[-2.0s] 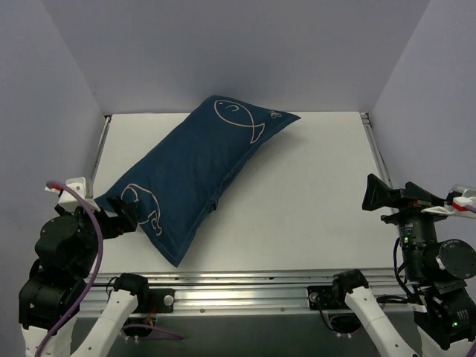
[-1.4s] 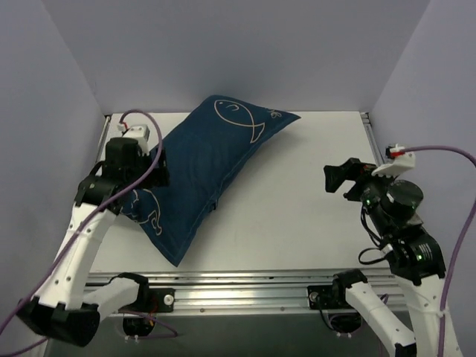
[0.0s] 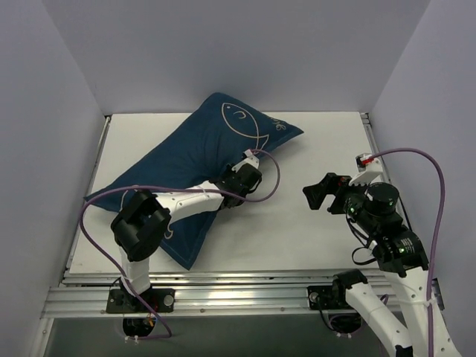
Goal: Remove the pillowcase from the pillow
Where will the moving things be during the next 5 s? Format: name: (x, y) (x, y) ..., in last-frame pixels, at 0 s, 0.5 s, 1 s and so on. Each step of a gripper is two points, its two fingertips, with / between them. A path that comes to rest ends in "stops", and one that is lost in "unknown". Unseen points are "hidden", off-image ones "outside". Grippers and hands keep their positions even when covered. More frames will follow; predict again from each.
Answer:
dark blue pillowcase: (195, 171) (242, 177) (209, 210) (183, 208) (203, 207) (247, 204) (243, 201) (232, 195) (230, 196) (229, 196) (224, 196)
robot's left gripper: (219, 181)/(220, 182) (245, 147)/(245, 147) (168, 172)/(190, 167) (145, 189)/(171, 181) (203, 209)/(225, 204) (195, 174)/(220, 169) (199, 202)/(219, 193) (196, 218)/(219, 212) (214, 186)/(241, 187) (202, 192)/(227, 189) (212, 194)/(219, 192)
robot's right gripper: (305, 189)/(329, 189) (327, 183)/(353, 185) (313, 186)/(339, 184) (291, 191)/(312, 190) (268, 198)/(288, 200) (268, 191)/(291, 194) (256, 188)/(279, 190) (244, 159)/(269, 157) (276, 166)/(303, 169) (258, 188)/(284, 188) (245, 186)/(271, 184)

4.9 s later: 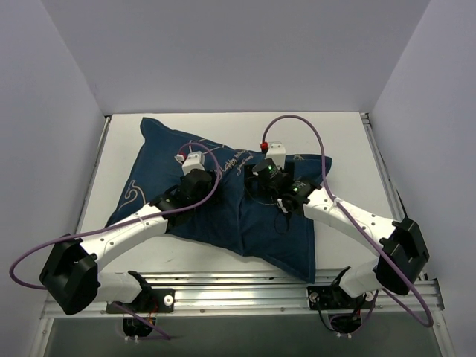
dark blue pillowcase: (225, 196) (224, 197) (224, 197) (224, 198) (222, 195) (223, 203) (222, 204) (221, 204) (218, 205) (212, 208) (210, 211)
white pillow: hidden hidden hidden hidden (223, 194) (225, 202) (225, 203) (224, 203) (221, 204) (215, 206) (213, 208)
robot's left gripper: (207, 194)/(222, 191) (216, 193)/(216, 193) (217, 194)/(217, 194) (217, 195)/(217, 195) (212, 195)/(212, 195) (203, 207)/(208, 206) (242, 169)/(263, 177) (253, 180)/(272, 187) (256, 187)/(256, 187) (252, 192)/(252, 192) (248, 195)/(248, 195)
robot's right gripper: (248, 186)/(274, 185) (245, 187)/(271, 185) (245, 184)/(272, 183) (250, 199)/(269, 198) (282, 190)/(282, 190) (297, 190)/(297, 190) (290, 190)/(290, 190) (287, 189)/(287, 189) (280, 192)/(281, 192) (254, 179)/(276, 177) (262, 185)/(272, 184)

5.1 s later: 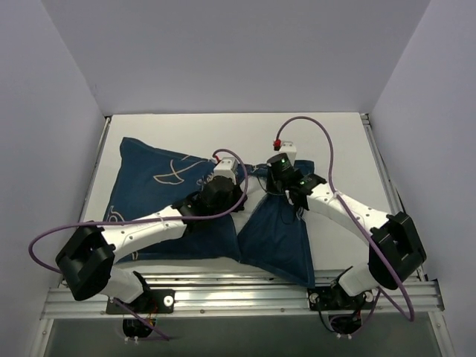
dark blue pillowcase: (209, 211) (204, 216) (204, 217) (206, 216) (207, 216) (207, 216) (210, 219) (203, 224) (205, 214) (210, 192) (199, 177)
white pillow: (213, 209) (209, 213) (209, 214) (211, 213) (212, 213) (213, 213) (214, 216) (208, 220) (211, 209) (215, 187) (205, 173)
robot's left gripper: (245, 196)/(245, 196) (229, 208)/(229, 208) (224, 205)/(237, 207) (257, 161)/(280, 174) (269, 188)/(283, 204) (277, 204)/(279, 207) (264, 205)/(264, 205) (239, 211)/(239, 212) (227, 207)/(228, 207) (249, 160)/(249, 160) (250, 160)/(250, 160)
robot's right gripper: (270, 183)/(272, 183) (279, 191)/(279, 191) (274, 197)/(274, 197) (277, 193)/(277, 193) (280, 193)/(280, 193) (282, 192)/(282, 192) (284, 190)/(284, 190) (279, 195)/(279, 195) (276, 195)/(276, 195) (288, 160)/(306, 164) (261, 183)/(282, 187)

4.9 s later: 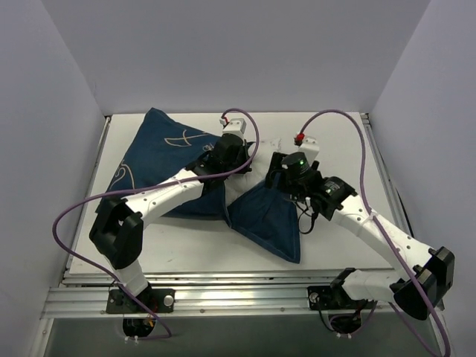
dark blue pillowcase: (199, 177) (201, 178) (201, 188) (200, 203) (207, 205) (206, 204) (204, 203) (198, 203) (192, 203) (189, 205) (188, 209)
white pillow: (205, 173) (206, 175) (206, 183) (203, 197) (210, 199) (209, 198) (206, 198) (202, 197) (197, 197) (193, 199) (193, 201)
robot's left gripper: (250, 159)/(250, 159) (249, 161)/(249, 161) (234, 156)/(235, 155) (222, 166)/(229, 165) (258, 158)/(273, 180) (272, 173)/(281, 195) (270, 182)/(270, 182) (267, 181)/(267, 181) (266, 182)/(266, 182) (261, 182)/(261, 182) (237, 180)/(238, 180)
robot's right gripper: (268, 176)/(290, 181) (258, 192)/(269, 194) (294, 190)/(294, 190) (291, 193)/(291, 193) (295, 189)/(295, 189) (294, 188)/(294, 188) (290, 187)/(291, 187) (274, 181)/(281, 182) (265, 192)/(278, 195) (276, 190)/(276, 190) (280, 188)/(280, 188)

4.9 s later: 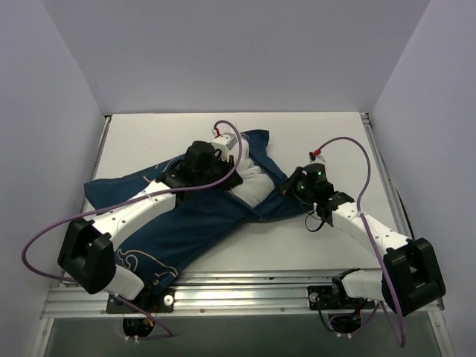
dark blue pillowcase: (187, 208) (194, 211) (199, 211) (201, 212) (207, 189) (213, 180) (214, 177) (213, 177) (212, 176) (216, 173) (245, 181)
white pillow: (192, 201) (199, 201) (207, 202) (211, 204) (213, 186) (218, 174) (219, 170) (220, 171) (220, 169) (226, 168) (253, 174)
robot's left gripper: (240, 180)/(241, 180) (219, 176)/(219, 176) (242, 156)/(260, 162) (184, 198)/(209, 193) (184, 171)/(208, 165) (191, 168)/(214, 165) (203, 220)/(225, 220) (217, 223)/(237, 225) (221, 229)/(236, 231) (228, 210)/(228, 210) (213, 187)/(213, 187)
robot's right gripper: (280, 188)/(280, 188) (287, 192)/(287, 192) (297, 176)/(313, 182) (279, 179)/(303, 182) (257, 216)/(269, 215) (244, 218)/(268, 214) (246, 224)/(272, 220) (254, 221)/(255, 221) (252, 214)/(252, 214) (258, 209)/(258, 209) (286, 205)/(287, 205)

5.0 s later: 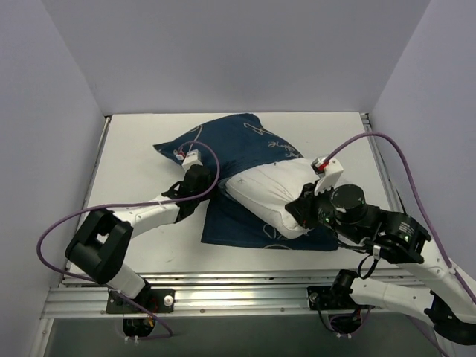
dark blue pillowcase: (247, 181) (246, 172) (245, 156) (249, 155) (278, 150) (275, 151) (275, 151) (275, 151) (280, 149) (291, 172) (295, 184)
white pillow: (254, 175) (257, 176) (251, 170) (250, 169) (253, 164) (255, 164) (255, 164) (255, 164) (256, 164) (254, 183) (249, 197)
robot's left gripper: (214, 186)/(214, 186) (193, 181)/(214, 173) (192, 193)/(214, 185) (210, 184)/(232, 180) (199, 147)/(224, 148) (242, 185)/(262, 203) (248, 197)/(259, 205) (252, 200)/(253, 200) (237, 193)/(237, 193) (196, 192)/(196, 192) (195, 214)/(219, 220)
robot's right gripper: (288, 206)/(288, 206) (248, 226)/(256, 222) (273, 184)/(298, 182) (266, 208)/(286, 207) (253, 199)/(273, 197) (287, 188)/(306, 194) (276, 199)/(292, 203) (271, 199)/(281, 202) (281, 189)/(281, 189) (325, 168)/(325, 168) (321, 162)/(332, 170)

